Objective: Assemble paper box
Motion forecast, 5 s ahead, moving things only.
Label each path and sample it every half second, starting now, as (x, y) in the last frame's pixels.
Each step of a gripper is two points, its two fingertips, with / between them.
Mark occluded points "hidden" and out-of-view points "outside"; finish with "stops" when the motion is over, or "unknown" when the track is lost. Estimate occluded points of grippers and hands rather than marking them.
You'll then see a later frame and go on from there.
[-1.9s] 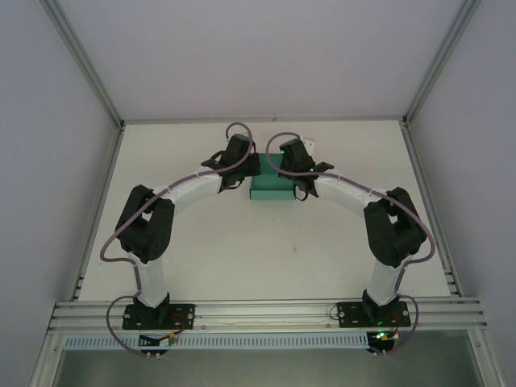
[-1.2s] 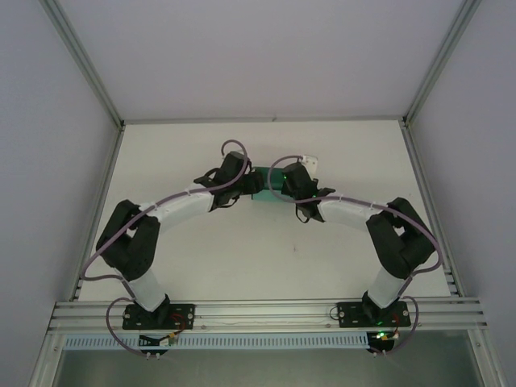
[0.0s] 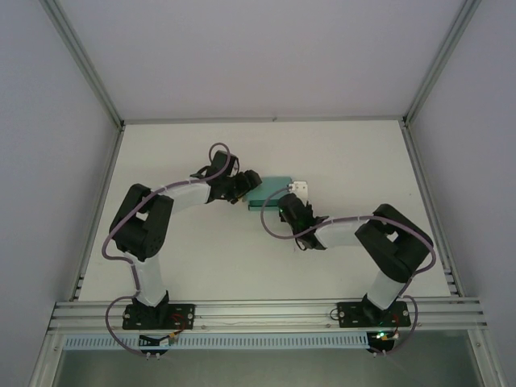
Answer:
teal paper box: (270, 193) (269, 193) (270, 194) (270, 194) (271, 191) (272, 183) (296, 177) (293, 186) (284, 192) (276, 199) (268, 205)
robot's left gripper: (247, 190)/(261, 181) (248, 191)/(258, 186) (249, 189)/(255, 187) (249, 189)/(252, 187) (248, 189)/(252, 186) (243, 170)/(263, 172) (271, 179)/(288, 208) (269, 178)/(281, 207) (276, 185)/(282, 200) (274, 190)/(277, 202) (251, 202)/(254, 213)
robot's right gripper: (289, 197)/(295, 198) (281, 209)/(308, 207) (292, 192)/(317, 197) (284, 181)/(304, 190) (277, 184)/(284, 191) (282, 176)/(288, 181) (303, 169)/(309, 179) (305, 177)/(311, 188) (304, 180)/(310, 192) (304, 172)/(320, 195) (313, 167)/(335, 163)

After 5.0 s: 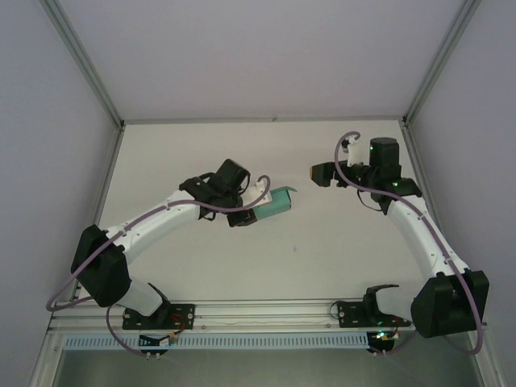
teal paper box: (268, 205) (267, 217) (268, 218) (268, 215) (268, 213) (267, 212) (266, 211) stops
robot's left gripper: (252, 202)/(254, 213) (255, 213)/(256, 223) (256, 213)/(257, 223) (257, 210)/(259, 220) (257, 207)/(259, 217) (255, 204)/(259, 220) (235, 183)/(252, 203) (239, 198)/(245, 202) (242, 198)/(242, 198) stops
robot's right gripper: (313, 167)/(335, 163) (292, 197)/(305, 183) (293, 202)/(298, 197) (293, 195)/(293, 195) (292, 193)/(292, 193) (291, 196)/(291, 195) (289, 196)/(290, 196) stops

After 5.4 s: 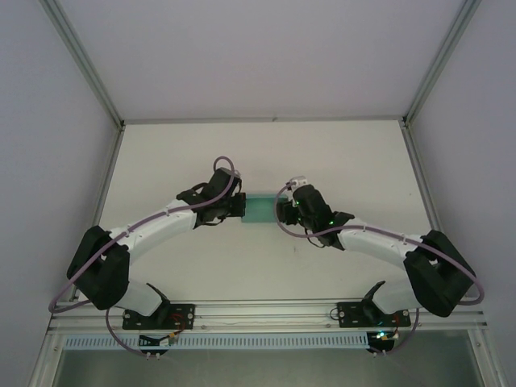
robot's left gripper: (241, 201)/(241, 201) (241, 201)/(241, 201) (240, 201)/(245, 201) (220, 200)/(248, 202) (234, 198)/(245, 196) (242, 197)/(242, 197) (235, 196)/(246, 195) (223, 186)/(249, 186) (213, 186)/(240, 186) (181, 204)/(210, 201) (174, 208)/(204, 204)
robot's right gripper: (278, 202)/(291, 199) (280, 184)/(304, 184) (285, 191)/(295, 192) (285, 192)/(293, 193) (283, 191)/(291, 192) (285, 192)/(287, 192) (284, 190)/(288, 190) (275, 182)/(297, 183) (262, 195)/(280, 176) (264, 208)/(269, 186) (267, 193)/(272, 179)

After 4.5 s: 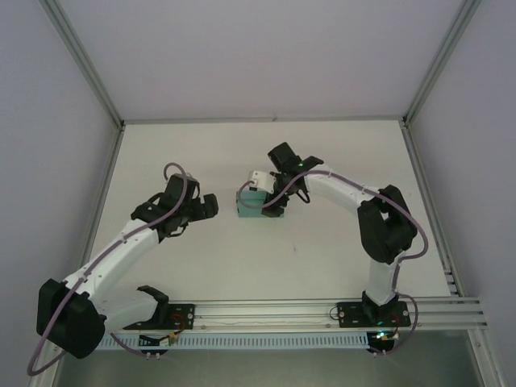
teal paper box: (260, 204) (263, 200) (265, 197) (268, 193) (270, 193) (272, 198) (272, 198) (272, 195) stops
robot's left gripper: (180, 204)/(210, 201) (174, 208)/(204, 204) (175, 209)/(204, 204) (193, 208)/(220, 202) (241, 200)/(262, 192) (251, 195)/(267, 188) (255, 195)/(264, 191) (260, 191)/(261, 190) (258, 191)/(262, 189) (251, 207)/(268, 199) (226, 188)/(252, 181)
robot's right gripper: (264, 208)/(269, 186) (267, 193)/(272, 179) (267, 211)/(277, 188) (265, 192)/(286, 175) (274, 179)/(289, 176) (276, 187)/(284, 187) (276, 190)/(283, 191) (277, 187)/(284, 187) (278, 185)/(285, 185) (277, 183)/(286, 182) (273, 167)/(297, 164)

